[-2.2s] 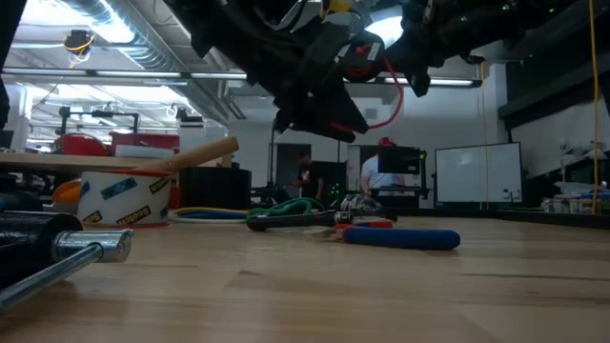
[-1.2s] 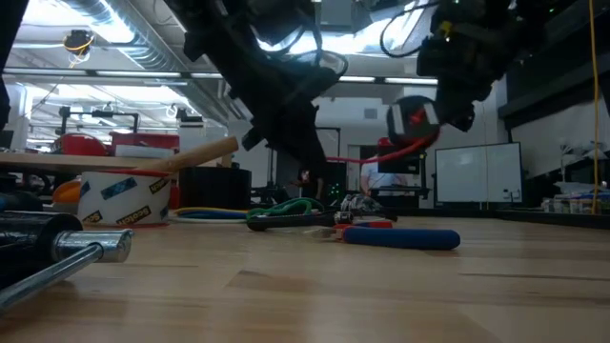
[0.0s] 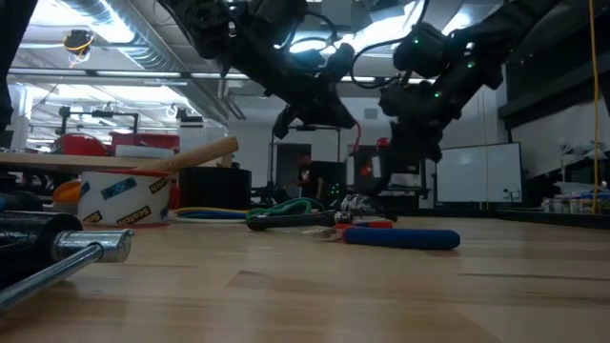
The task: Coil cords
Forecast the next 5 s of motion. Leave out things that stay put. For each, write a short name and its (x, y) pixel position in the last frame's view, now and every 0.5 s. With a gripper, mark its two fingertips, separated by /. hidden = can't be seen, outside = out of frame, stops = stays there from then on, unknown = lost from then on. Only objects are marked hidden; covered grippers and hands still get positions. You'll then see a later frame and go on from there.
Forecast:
black reel with red cord: (367, 171) (330, 141) (332, 126) (346, 104) (375, 85) (389, 75) (392, 74) (393, 76) (395, 77) (392, 82) (387, 88)
robot's left gripper: (353, 124)/(353, 124) (360, 122)/(360, 122) (346, 141)/(346, 141) (342, 143)/(342, 143) (350, 120)/(350, 120) (360, 94)/(360, 94) (364, 90)/(364, 90) (366, 89)/(366, 89) (368, 88)/(371, 86) (369, 86)/(372, 83) (365, 95)/(368, 92)
robot's right gripper: (382, 174)/(382, 174) (344, 146)/(344, 146) (340, 135)/(340, 135) (353, 109)/(353, 110) (390, 97)/(390, 97) (403, 84)/(402, 84) (398, 95)/(397, 96) (396, 101)/(395, 102) (395, 101)/(395, 102) (395, 100)/(395, 100) (392, 104)/(392, 105)

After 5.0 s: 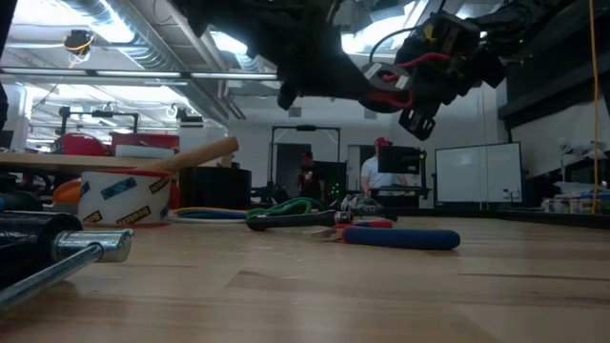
black reel with red cord: (387, 88) (390, 90) (397, 95) (407, 106) (403, 136) (387, 177) (378, 188) (370, 200) (369, 206) (370, 212) (370, 212)
robot's left gripper: (365, 95)/(368, 92) (363, 98)/(366, 95) (360, 105)/(363, 101) (372, 108)/(375, 104) (352, 133)/(355, 130) (355, 131)/(358, 127) (351, 137)/(354, 133) (346, 142)/(348, 139) (334, 153)/(337, 151) (329, 124)/(331, 120) (265, 8)/(265, 3)
robot's right gripper: (392, 104)/(392, 105) (393, 105)/(392, 105) (406, 115)/(406, 116) (411, 118)/(411, 118) (422, 149)/(422, 149) (397, 193)/(397, 193) (400, 221)/(400, 221) (380, 215)/(385, 225) (385, 213)/(396, 228) (401, 199)/(411, 216) (415, 112)/(416, 130)

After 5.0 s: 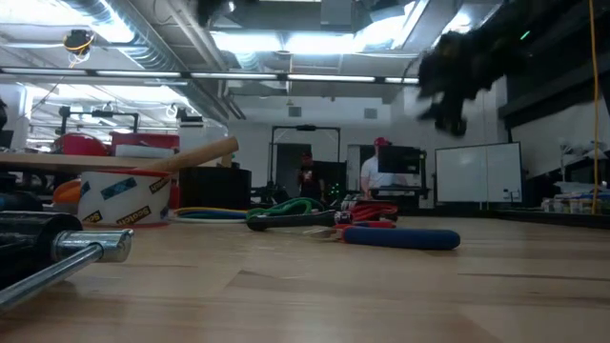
robot's left gripper: (265, 8)/(265, 3) outside outside (156, 23)/(151, 17) (156, 37)/(151, 32) (156, 39)/(151, 35) (156, 71)/(151, 67) (159, 123)/(156, 120) (160, 130)/(157, 128) (161, 95)/(158, 92) (158, 77)/(155, 74)
robot's right gripper: (415, 112)/(416, 130) outside outside (515, 2)/(498, 23) (492, 62)/(479, 80) (489, 59)/(476, 77) (492, 75)/(478, 92) (486, 100)/(474, 114) (487, 101)/(474, 114) (491, 79)/(478, 93) (491, 79)/(478, 94)

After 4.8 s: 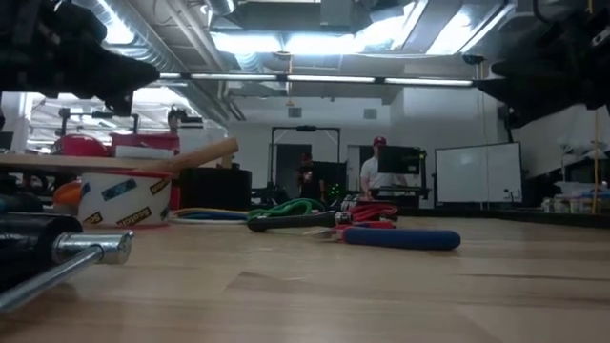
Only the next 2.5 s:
robot's right gripper: (491, 78)/(478, 93) (491, 79)/(478, 94) (483, 85)/(473, 98) (472, 94)/(467, 106) stops

